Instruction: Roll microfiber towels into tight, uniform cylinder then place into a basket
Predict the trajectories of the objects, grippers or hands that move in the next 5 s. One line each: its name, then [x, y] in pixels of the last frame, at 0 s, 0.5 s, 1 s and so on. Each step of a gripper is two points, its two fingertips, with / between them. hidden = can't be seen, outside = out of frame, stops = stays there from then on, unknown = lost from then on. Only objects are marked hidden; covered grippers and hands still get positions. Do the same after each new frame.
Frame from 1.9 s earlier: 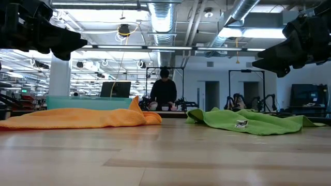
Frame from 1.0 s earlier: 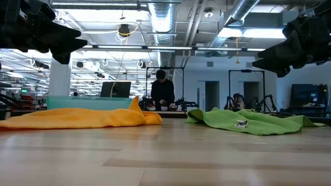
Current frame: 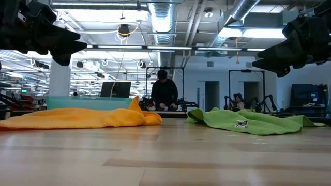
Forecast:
robot's left gripper: [88, 45]/[82, 38] [91, 46]/[87, 42] [94, 38]/[90, 30] [107, 8]/outside [105, 55]/[100, 48] [54, 92]/[43, 83] [56, 45]/[43, 33] [33, 102]/[16, 109] [25, 111]/[12, 121] [21, 118]/[8, 128] [18, 124]/[10, 131]

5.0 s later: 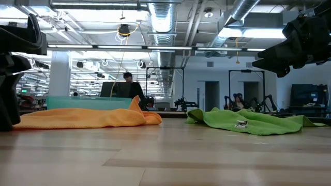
orange microfiber towel: [83, 118] [83, 118] [66, 110] [68, 116] [72, 117] stops
robot's left gripper: [18, 124]/[10, 131] [20, 118]/[20, 118] outside outside outside outside outside stops
robot's right gripper: [258, 56]/[252, 65] [258, 56]/[252, 65] [257, 55]/[252, 65] [255, 38]/[251, 54] [261, 10]/[252, 30] outside/[238, 16] [219, 27]/[217, 39] [200, 40]/[198, 46] [179, 64]/[177, 62] [154, 91]/[152, 82] [145, 108]/[143, 94]

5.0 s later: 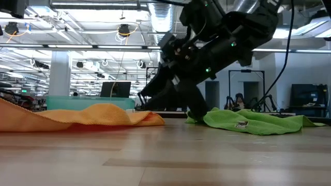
orange microfiber towel: [71, 117] [71, 117] [70, 117] [69, 116] [68, 109] [67, 100] [85, 91] [104, 84] [111, 89] [111, 82] [121, 80]
robot's left gripper: outside outside outside outside outside outside [19, 21]/[18, 21] outside outside outside outside
robot's right gripper: [145, 108]/[143, 94] [149, 120]/[146, 106] [146, 119]/[144, 105] [145, 117]/[144, 107] [146, 113]/[146, 111] [157, 102]/[157, 101] [184, 52]/[184, 52] [231, 75]/[231, 75] [265, 92]/[265, 92] [224, 52]/[224, 53] [248, 62]/[248, 63]

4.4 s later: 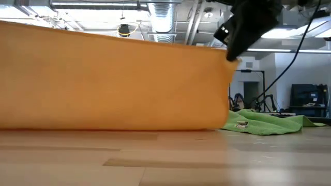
orange microfiber towel: [109, 83] [119, 80] [129, 78] [131, 85] [119, 98] [113, 104] [107, 109] [104, 114] [118, 122] [119, 125] [119, 125]
robot's left gripper: outside outside outside outside outside outside outside [4, 73]/[4, 75] outside [25, 82]/[24, 85] [68, 74]/[69, 76]
robot's right gripper: [228, 58]/[228, 58] [239, 57]/[239, 57] [281, 68]/[280, 68] [285, 38]/[285, 38] [227, 80]/[227, 80] [217, 90]/[217, 90] [209, 107]/[208, 107] [204, 108]/[204, 108] [199, 107]/[199, 107] [202, 104]/[198, 102] [227, 80]/[220, 81]

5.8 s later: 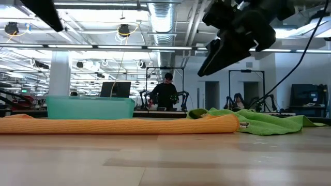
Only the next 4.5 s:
orange microfiber towel: [119, 125] [119, 125] [119, 125] [119, 125] [109, 125] [105, 124] stops
robot's left gripper: [64, 29]/[62, 25] [79, 77]/[79, 74] [70, 92]/[69, 89] [43, 120]/[40, 121] [26, 122]/[23, 127] [45, 93]/[44, 95] [41, 93]/[39, 94] [42, 93]/[40, 94] [43, 93]/[41, 94] [44, 92]/[43, 93]
robot's right gripper: [205, 73]/[199, 75] [204, 71]/[199, 74] [207, 69]/[202, 74] [207, 69]/[202, 74] [206, 68]/[202, 74] [199, 69]/[202, 78] [194, 100]/[203, 106] [192, 119]/[202, 123] [192, 119]/[200, 122] [187, 112]/[194, 116]

